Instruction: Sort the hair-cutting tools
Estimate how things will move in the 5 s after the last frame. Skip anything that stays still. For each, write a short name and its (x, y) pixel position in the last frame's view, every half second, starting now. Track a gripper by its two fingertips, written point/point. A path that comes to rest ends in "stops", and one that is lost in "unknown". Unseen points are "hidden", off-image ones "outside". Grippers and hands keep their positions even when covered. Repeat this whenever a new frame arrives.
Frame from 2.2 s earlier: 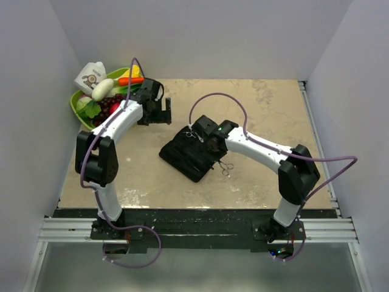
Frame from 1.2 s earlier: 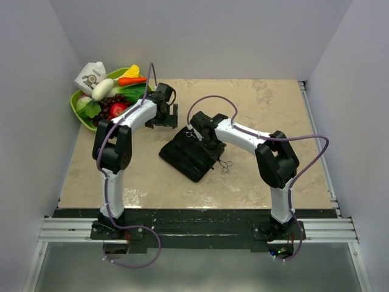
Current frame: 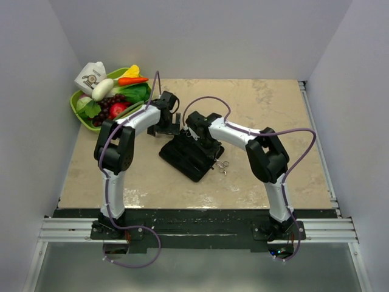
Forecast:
silver hair scissors: (219, 164) (219, 165) (219, 165) (221, 165) (220, 164) (218, 160) (216, 156) (216, 156) (213, 155) (211, 154) (209, 154)
robot's right gripper: (213, 157)/(214, 156) (212, 159)/(214, 158) (213, 159)/(213, 158) (217, 160)/(218, 159) (214, 160)/(214, 160) (211, 155)/(212, 155) (210, 152)/(210, 151) (208, 153)/(209, 152) (204, 153)/(204, 152) stops

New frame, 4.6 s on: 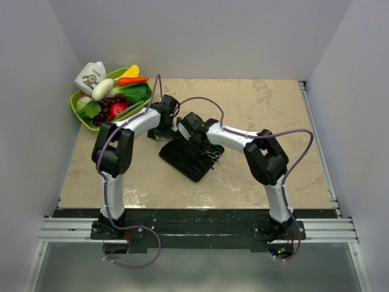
robot's right gripper: (202, 152)/(203, 151) (201, 152)/(201, 151) (199, 153)/(202, 149) (189, 149)/(194, 144) (196, 156)/(203, 150) (212, 164)/(219, 158) (216, 163)/(221, 158) (212, 159)/(216, 154) (216, 165)/(220, 160) stops

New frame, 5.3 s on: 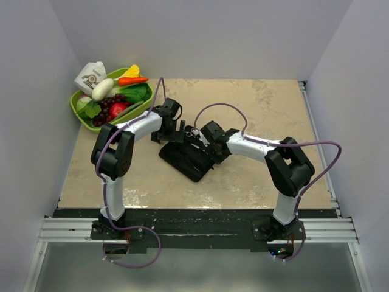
black zippered tool case: (191, 154) (191, 154) (191, 154) (191, 154) (191, 154) (191, 154) (191, 154) (192, 154) (195, 153) (198, 153) (199, 155)
silver hair scissors: (201, 150) (201, 150) (201, 150) (201, 150) (201, 150) (201, 150) (201, 150) (201, 150) (203, 149) (206, 153) (208, 159)
silver thinning shears: (196, 136) (196, 136) (196, 136) (196, 136) (196, 136) (196, 136) (196, 136) (196, 136) (199, 136) (207, 140) (215, 146)
robot's left gripper: (160, 142)/(179, 144) (160, 142)/(179, 144) (160, 143)/(179, 145) (160, 143)/(179, 145) (160, 143)/(179, 145) (159, 128)/(179, 130) (158, 172)/(158, 172) (160, 177)/(160, 177) (167, 165)/(167, 165) (171, 157)/(171, 157) (173, 152)/(173, 152)
robot's right gripper: (218, 161)/(219, 160) (215, 159)/(216, 159) (210, 159)/(211, 158) (204, 157)/(207, 155) (204, 155)/(211, 151) (217, 125)/(225, 122) (213, 119)/(213, 119) (214, 124)/(214, 124) (217, 133)/(217, 133) (223, 150)/(223, 150) (228, 155)/(228, 155)

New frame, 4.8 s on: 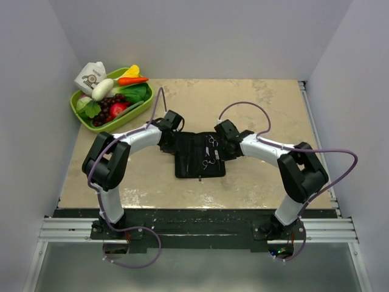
robot's left gripper: (173, 153)/(173, 153) (168, 152)/(168, 152) (180, 141)/(180, 141) (181, 152)/(181, 152) (181, 154)/(181, 154) (181, 154)/(181, 154) (181, 154)/(181, 154) (182, 153)/(182, 153) (182, 153)/(182, 153) (181, 153)/(181, 153) (164, 137)/(174, 136)
robot's right gripper: (226, 158)/(226, 158) (217, 150)/(217, 150) (201, 159)/(201, 159) (200, 159)/(200, 159) (201, 168)/(201, 168) (201, 169)/(201, 169) (199, 170)/(199, 170) (198, 171)/(198, 171) (197, 186)/(198, 186) (203, 165)/(208, 164) (221, 150)/(227, 149)

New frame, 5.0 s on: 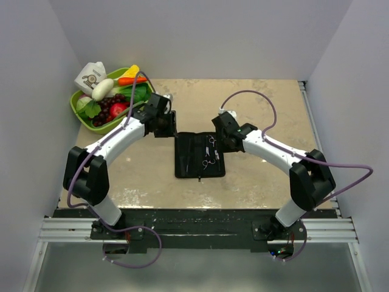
black zippered tool case: (199, 155) (199, 155) (199, 155) (199, 155) (201, 155) (204, 154) (206, 149) stops
robot's left gripper: (168, 136)/(177, 135) (157, 151)/(168, 150) (159, 156)/(170, 156) (162, 156)/(173, 157) (163, 156)/(175, 156) (167, 154)/(179, 155) (196, 139)/(206, 139) (201, 143)/(211, 144) (204, 145)/(213, 145) (209, 148)/(218, 149) (210, 148)/(217, 149)
robot's right gripper: (221, 149)/(228, 149) (222, 150)/(229, 149) (223, 153)/(231, 152) (224, 154)/(232, 154) (225, 152)/(232, 152) (226, 152)/(232, 152) (218, 150)/(223, 150) (217, 151)/(223, 151) (224, 156)/(232, 156) (222, 149)/(232, 148) (218, 154)/(228, 154)

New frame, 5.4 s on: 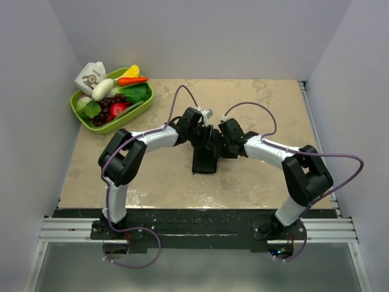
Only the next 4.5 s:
black zippered tool case: (205, 151) (205, 151) (205, 151) (205, 151) (205, 151) (206, 151) (210, 149) (214, 149) (216, 152) (217, 141)
robot's left gripper: (209, 148)/(216, 149) (204, 148)/(212, 149) (188, 149)/(200, 150) (191, 154)/(202, 155) (195, 154)/(205, 154) (197, 153)/(204, 153) (203, 151)/(208, 152) (209, 152)/(212, 153) (210, 153)/(212, 153) (213, 142)/(217, 141)
robot's right gripper: (215, 156)/(224, 156) (214, 158)/(224, 158) (214, 158)/(224, 158) (214, 158)/(224, 158) (215, 158)/(224, 159) (216, 159)/(225, 160) (218, 161)/(228, 161) (220, 162)/(229, 162) (221, 162)/(230, 163) (222, 171)/(232, 171)

